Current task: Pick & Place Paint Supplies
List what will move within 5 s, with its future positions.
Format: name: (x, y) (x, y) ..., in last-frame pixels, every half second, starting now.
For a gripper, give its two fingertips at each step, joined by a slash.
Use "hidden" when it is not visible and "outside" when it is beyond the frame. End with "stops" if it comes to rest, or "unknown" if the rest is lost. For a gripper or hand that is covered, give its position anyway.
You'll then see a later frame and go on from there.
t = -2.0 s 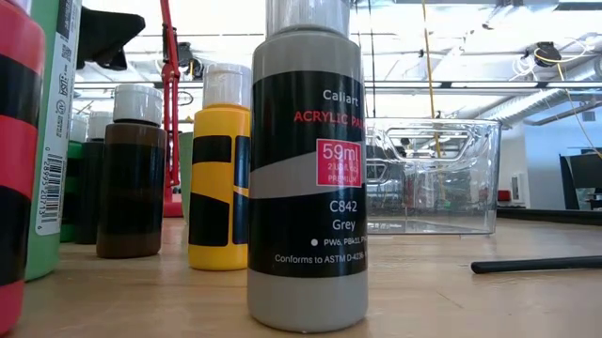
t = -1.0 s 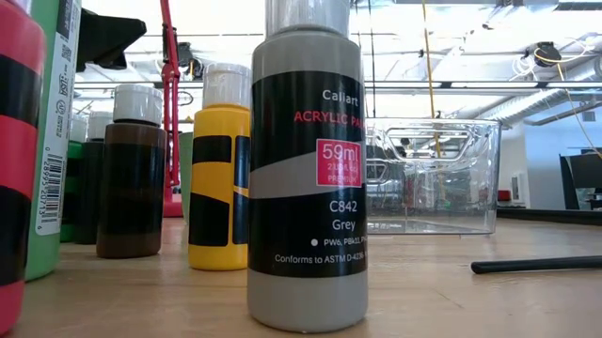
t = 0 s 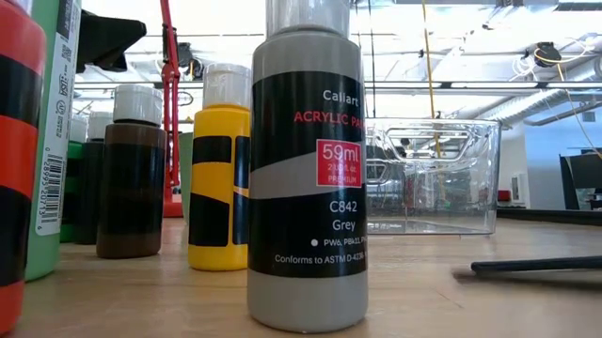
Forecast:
black paintbrush: (538, 265) (521, 255) stops
black paintbrush: (531, 279) hidden hidden (233, 24) (245, 16) (250, 10) (212, 23) (174, 36) (150, 54) (160, 49) (199, 80)
robot's left gripper: (143, 24)/(140, 23) (143, 23)/(140, 22) (134, 10)/(130, 9) outside outside outside outside outside outside outside (213, 37)/(213, 37)
robot's right gripper: outside outside (427, 49)/(427, 49) (264, 30)/(264, 30) (248, 45)/(248, 45) (200, 38)/(200, 38) (191, 63)/(191, 63) (191, 64)/(191, 64) (228, 47)/(229, 47) outside (434, 36)/(434, 36)

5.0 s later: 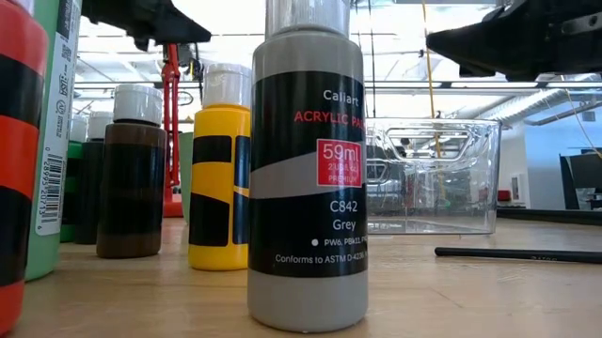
robot's left gripper: (213, 37)/(213, 37) (238, 116)/(238, 116) (237, 111)/(241, 110) (160, 16)/(157, 12) (153, 54)/(153, 54) (151, 27)/(150, 26) (161, 34)/(160, 33) (161, 33)/(160, 33) (161, 33)/(160, 33) (161, 34)/(160, 33) (153, 22)/(152, 21)
robot's right gripper: (434, 36)/(434, 36) (435, 21)/(435, 22) (434, 20)/(433, 20) (433, 27)/(433, 27) outside (535, 82)/(534, 83) outside outside outside outside (441, 38)/(441, 38)

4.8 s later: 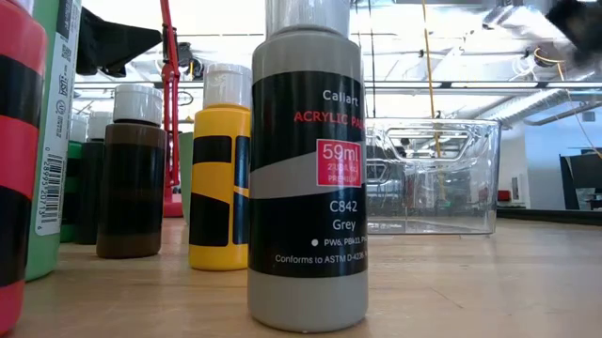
black paintbrush: hidden hidden (202, 23) (191, 23) (193, 21) (206, 25) (219, 29) (230, 70) hidden hidden hidden
robot's left gripper: (161, 33)/(160, 33) (141, 7)/(138, 6) outside outside outside outside outside (240, 72)/(240, 72) (250, 127)/(250, 127) (246, 128)/(248, 127) (207, 54)/(205, 46)
robot's right gripper: (544, 62)/(543, 62) outside (239, 36)/(239, 36) (229, 26)/(229, 26) (229, 25)/(229, 25) (229, 24)/(229, 24) (313, 6)/(312, 7) (502, 6)/(502, 6) (449, 50)/(449, 50) (444, 37)/(443, 37) (442, 57)/(441, 57)

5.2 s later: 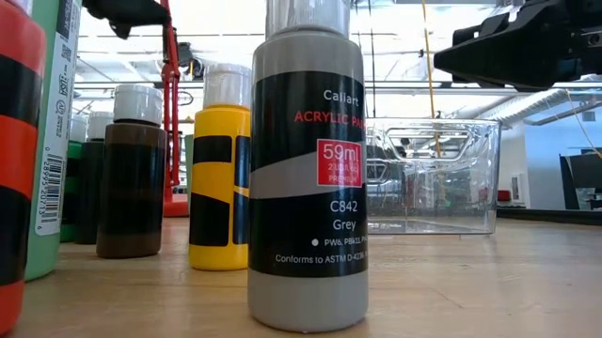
robot's left gripper: (175, 23)/(173, 19) (162, 53)/(162, 53) (164, 89)/(163, 88) outside outside outside outside outside outside outside outside
robot's right gripper: (442, 58)/(441, 58) (442, 62)/(441, 62) (421, 74)/(421, 74) (419, 80)/(418, 80) (444, 52)/(444, 52) (455, 48)/(454, 48) (453, 43)/(452, 43) (450, 44)/(449, 43) stops

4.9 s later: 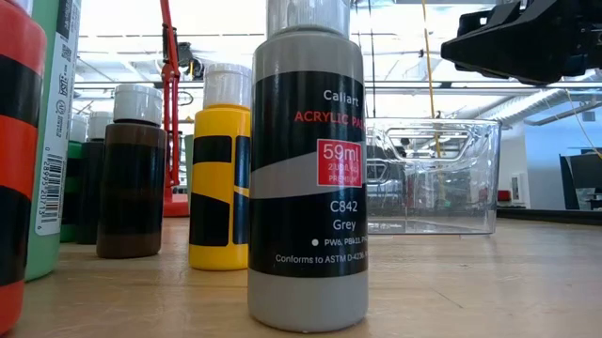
robot's left gripper: outside outside outside (339, 83)/(344, 80) (347, 123)/(353, 121) (347, 135)/(358, 133) (318, 21)/(327, 3) outside outside outside outside
robot's right gripper: (449, 48)/(449, 48) (451, 48)/(450, 48) (478, 35)/(477, 36) (478, 46)/(477, 46) stops

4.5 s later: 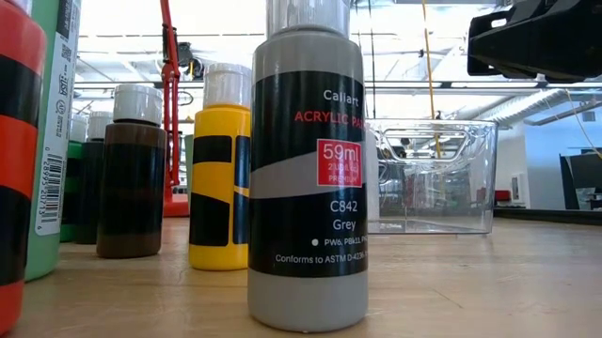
large light green paint bottle: (34, 122) (34, 122) (34, 122) (41, 119) (96, 75) (160, 15) hidden hidden (393, 146) (394, 158) (394, 169)
robot's left gripper: outside outside outside outside outside outside outside (384, 63)/(388, 58) (384, 88)/(388, 84) (387, 119)/(391, 117) (385, 110)/(397, 104)

